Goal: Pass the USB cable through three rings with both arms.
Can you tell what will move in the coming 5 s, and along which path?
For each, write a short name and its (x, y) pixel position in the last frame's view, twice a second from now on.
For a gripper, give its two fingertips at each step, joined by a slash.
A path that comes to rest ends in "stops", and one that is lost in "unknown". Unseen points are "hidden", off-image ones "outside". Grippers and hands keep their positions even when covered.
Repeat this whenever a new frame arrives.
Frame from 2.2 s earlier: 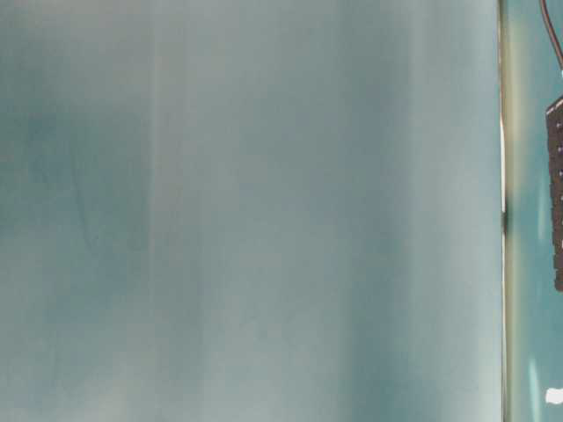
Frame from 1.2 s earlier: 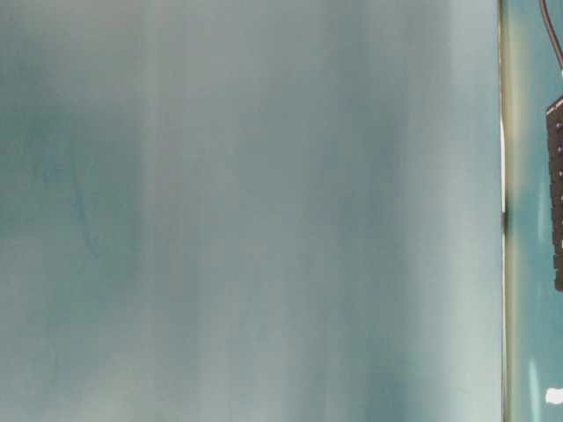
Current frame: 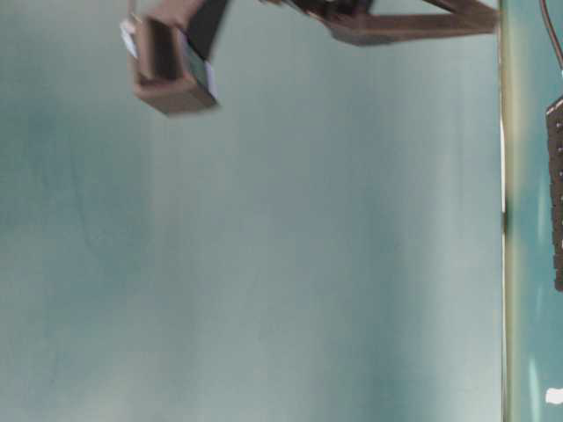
right gripper: (498, 22)/(493, 0) (561, 37)/(561, 0) (561, 63)/(561, 22) (561, 88)/(561, 53) (561, 106)/(561, 75) (561, 110)/(561, 84) (561, 114)/(561, 101) (561, 114)/(561, 108) (561, 111)/(561, 105) (561, 97)/(561, 90) (561, 77)/(561, 67)

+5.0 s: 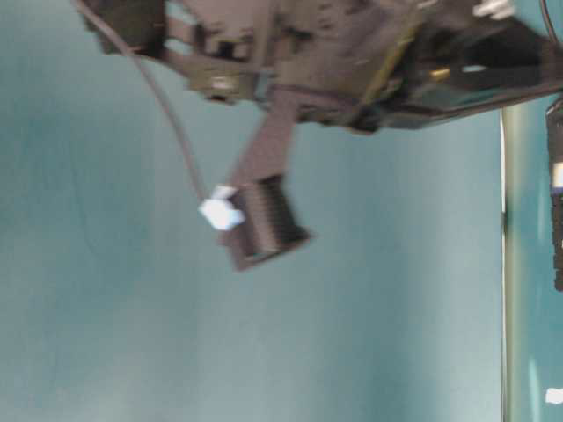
black USB cable: (559, 145) (479, 62) (436, 27) (425, 5) hidden hidden hidden hidden hidden hidden hidden
right gripper: (561, 77)/(561, 67) (497, 23)/(497, 18) (464, 0)/(464, 0) outside outside outside (561, 0)/(561, 0) (561, 5)/(561, 1) (561, 20)/(561, 13) (561, 39)/(561, 32) (561, 51)/(561, 44)
left gripper: outside outside outside outside outside outside outside outside outside (317, 382)/(327, 390) (396, 286)/(406, 294)

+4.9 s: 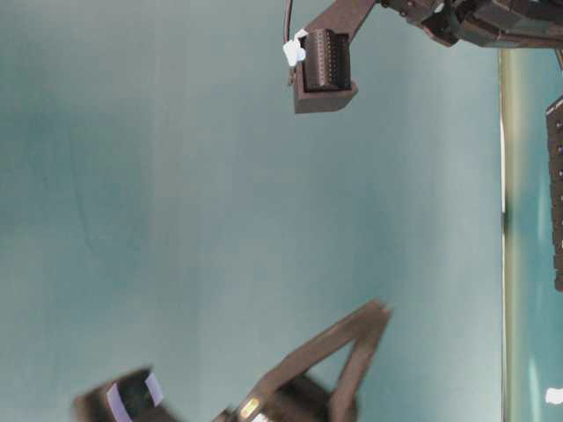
black USB cable: hidden hidden hidden hidden hidden hidden hidden hidden (536, 144) (519, 132) (519, 133)
right gripper: (561, 48)/(561, 41) (561, 61)/(561, 54) (561, 64)/(561, 57) (561, 65)/(561, 58) (561, 65)/(561, 58) (561, 65)/(561, 55) (561, 64)/(561, 46) (538, 84)/(561, 66) (508, 110)/(555, 95) (496, 133)/(536, 125) (506, 154)/(533, 145)
left gripper: (377, 302)/(388, 310) (489, 205)/(497, 213) (559, 134)/(561, 145) (561, 110)/(561, 122) (561, 111)/(561, 120) (561, 119)/(561, 125) (561, 137)/(561, 143) (547, 157)/(551, 163) (525, 174)/(532, 182) (487, 168)/(496, 178) (487, 167)/(497, 178)

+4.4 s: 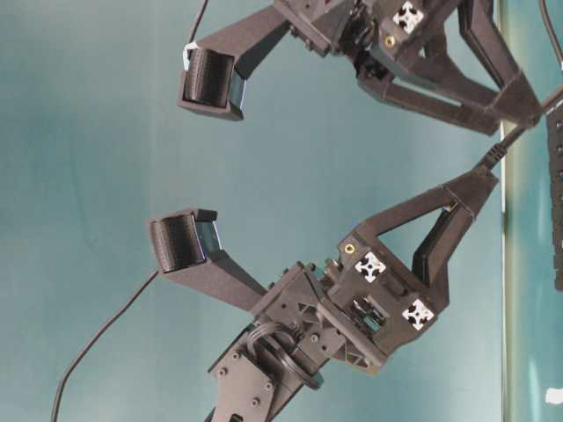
black USB cable: (519, 132) (519, 133) (519, 134) (517, 139) (533, 150) (553, 167) hidden hidden hidden hidden hidden
right gripper: (494, 130)/(537, 121) (504, 150)/(533, 142) (514, 170)/(530, 163) (531, 157)/(541, 151) (553, 143)/(556, 137) (561, 137)/(561, 130) (561, 147)/(561, 140) (561, 164)/(561, 157) (561, 181)/(561, 174) (561, 199)/(561, 192) (561, 213)/(561, 206)
left gripper: (487, 168)/(496, 178) (487, 167)/(497, 178) (486, 166)/(497, 178) (486, 188)/(500, 201) (431, 252)/(447, 267) (368, 328)/(380, 346) (359, 383)/(368, 408) (358, 388)/(368, 401) (359, 388)/(370, 401) stops

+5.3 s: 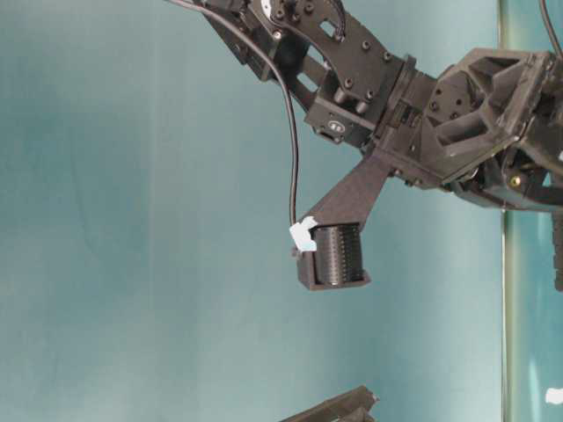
black USB cable: hidden hidden hidden hidden hidden hidden hidden hidden hidden (554, 332) (543, 327)
right gripper: (561, 218)/(561, 211) (561, 242)/(561, 235) (561, 242)/(561, 235) (561, 242)/(561, 235) (561, 244)/(561, 236) (561, 244)/(561, 236) (561, 232)/(561, 230) (561, 217)/(561, 223) (561, 215)/(561, 219) (561, 222)/(561, 218) (541, 281)/(547, 273)
left gripper: (364, 388)/(376, 401) (399, 375)/(414, 406) (491, 328)/(498, 358) (561, 286)/(561, 315) (561, 263)/(561, 292) (561, 260)/(561, 279) (561, 271)/(561, 284) (561, 285)/(561, 294) (561, 310)/(561, 317) (561, 341)/(561, 350) (539, 358)/(546, 371)

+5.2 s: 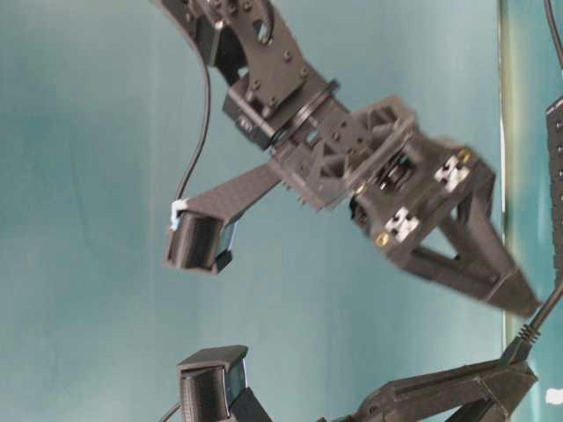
black USB cable: (536, 324) (532, 324) (532, 323) (530, 324) (526, 328) (523, 338) (516, 325) (528, 316) (560, 345) hidden hidden
right gripper: (528, 315)/(537, 307) (537, 327)/(561, 336) (538, 341)/(553, 338) (538, 348)/(547, 340) (532, 353)/(541, 345) (533, 356)/(542, 348) (524, 341)/(533, 333) (546, 316)/(551, 307) (561, 316)/(561, 308) (561, 327)/(561, 319) (561, 350)/(561, 342)
left gripper: (524, 361)/(536, 377) (520, 358)/(531, 374) (520, 357)/(531, 374) (517, 359)/(529, 375) (508, 364)/(521, 380) (432, 401)/(445, 414) outside outside outside outside outside

